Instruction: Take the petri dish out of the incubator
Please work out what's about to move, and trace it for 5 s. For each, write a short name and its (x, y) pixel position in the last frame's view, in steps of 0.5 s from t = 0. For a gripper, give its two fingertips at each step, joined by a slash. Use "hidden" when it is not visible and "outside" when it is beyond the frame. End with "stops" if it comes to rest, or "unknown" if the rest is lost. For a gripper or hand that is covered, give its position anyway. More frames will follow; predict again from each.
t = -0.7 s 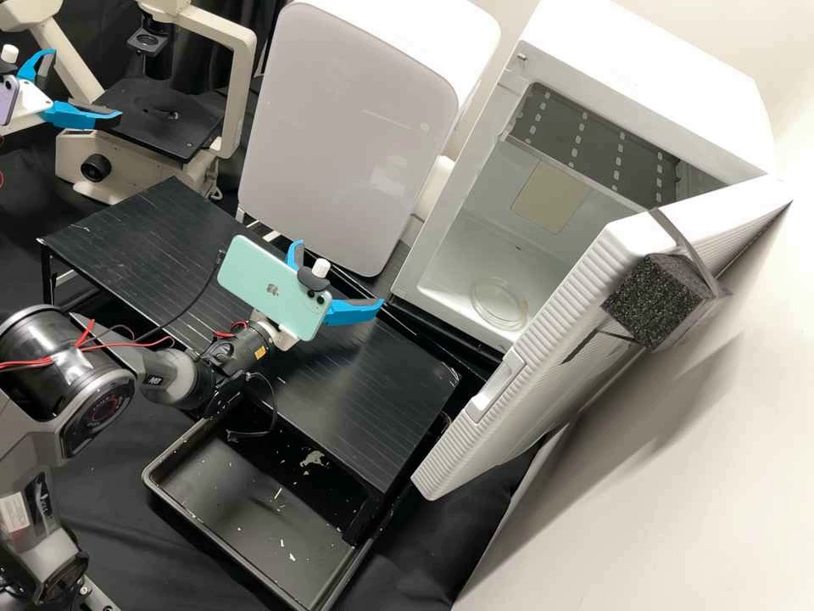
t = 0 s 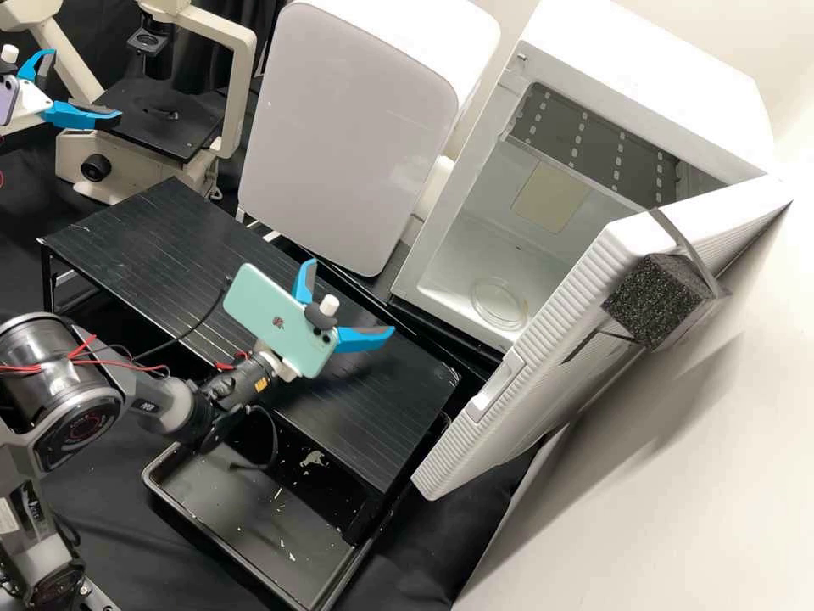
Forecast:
robot's right gripper: (391, 330)/(310, 259) (460, 387)/(390, 296) (516, 371)/(446, 280) (525, 355)/(458, 273) (537, 352)/(468, 274) (537, 340)/(463, 269) (522, 320)/(477, 278) (524, 323)/(479, 280) (524, 327)/(480, 284) (525, 328)/(480, 285) (523, 342)/(477, 295)

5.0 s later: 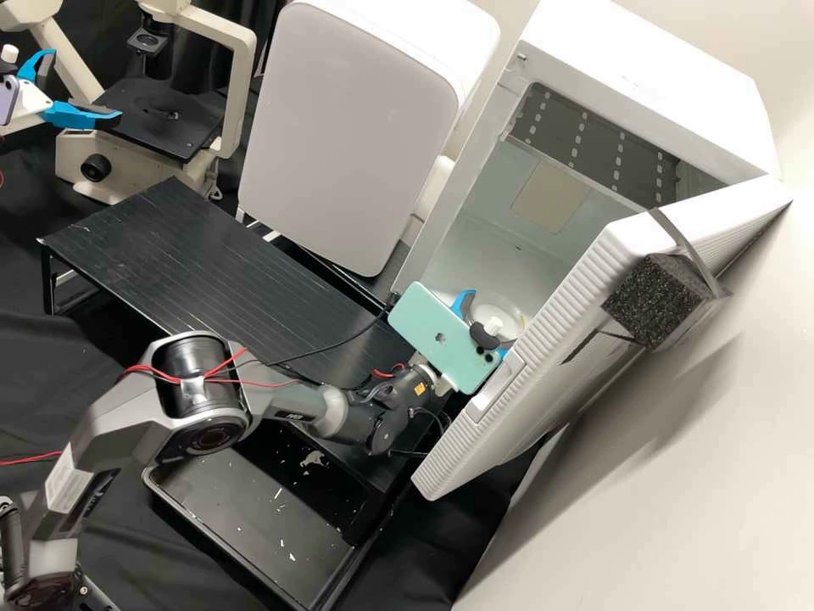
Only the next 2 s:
clear petri dish: (493, 318) (410, 305) (327, 293) (285, 295) (261, 300)
robot's right gripper: (523, 342)/(477, 295) (490, 343)/(440, 293) (367, 312)/(308, 275) (319, 307)/(256, 277) (298, 313)/(235, 285)

